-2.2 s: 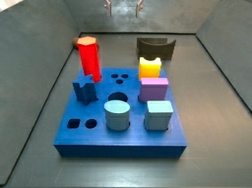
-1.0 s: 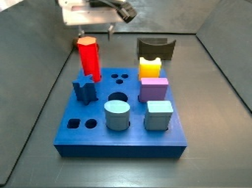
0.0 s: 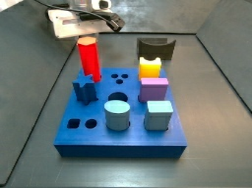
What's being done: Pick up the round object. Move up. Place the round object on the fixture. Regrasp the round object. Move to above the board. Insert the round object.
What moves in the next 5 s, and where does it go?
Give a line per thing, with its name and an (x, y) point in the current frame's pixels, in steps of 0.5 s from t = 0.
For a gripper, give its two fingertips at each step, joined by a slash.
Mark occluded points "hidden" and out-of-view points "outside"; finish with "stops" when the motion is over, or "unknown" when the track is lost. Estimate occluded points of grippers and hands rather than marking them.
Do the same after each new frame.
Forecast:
brown cylinder: hidden hidden hidden hidden (85, 29) (85, 19) (83, 7) (84, 0) (92, 0) (104, 2) (116, 3)
gripper: (94, 50)/(84, 52) (94, 49)/(85, 51) (93, 49)/(84, 51) (93, 43)/(83, 45) (91, 33)/(81, 34) (91, 23)/(80, 25) (89, 10)/(78, 11) (89, 1)/(78, 2) (101, 2)/(89, 3) (112, 5)/(101, 4) (123, 6)/(112, 6)

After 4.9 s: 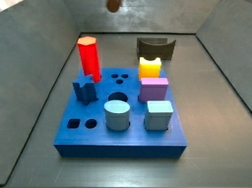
brown cylinder: (114, 3) (124, 1) (134, 0) (144, 1) (153, 2) (158, 4) (158, 15) (157, 34) (157, 39) stops
gripper: (121, 6)/(110, 6) (131, 5)/(119, 5) (141, 5)/(129, 6) (152, 5)/(140, 6) (162, 5)/(150, 6) (167, 5)/(155, 5) (165, 21)/(153, 22) (163, 39)/(153, 39) (163, 45)/(152, 44) (172, 37)/(148, 37) (175, 20)/(150, 20)

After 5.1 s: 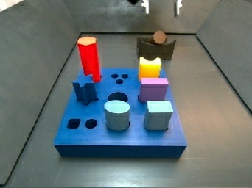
gripper: (176, 16)/(150, 16) (182, 2)/(152, 0) (182, 1)/outside (181, 2)/outside (180, 2)/outside (179, 2)/outside (178, 1)/outside outside outside outside outside

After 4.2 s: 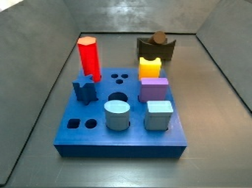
brown cylinder: (157, 40) (157, 40) (157, 40) (157, 40) (157, 40) (157, 40) (156, 40) (156, 34) (156, 21) (155, 8) (155, 0)
gripper: outside outside outside (172, 6)/(145, 4) (168, 23)/(144, 23) (166, 37)/(143, 37) (166, 42)/(144, 42) (161, 38)/(150, 38) (161, 22)/(150, 23) (162, 5)/(150, 5) outside

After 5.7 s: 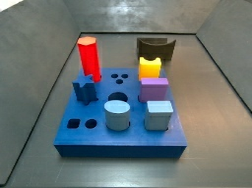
brown cylinder: hidden hidden hidden hidden hidden hidden hidden (118, 6) (116, 38) (114, 65) (113, 76)
gripper: outside outside outside outside outside outside outside outside (129, 38)/(108, 35) (125, 70)/(106, 65) (124, 76)/(107, 70)

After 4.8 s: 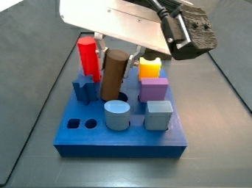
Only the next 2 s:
brown cylinder: (114, 75) (111, 77) (111, 79) (114, 79) (117, 80)
gripper: (125, 76)/(107, 70) (122, 77)/(104, 72) (122, 79)/(104, 74) (124, 81)/(106, 76) (127, 76)/(110, 72)

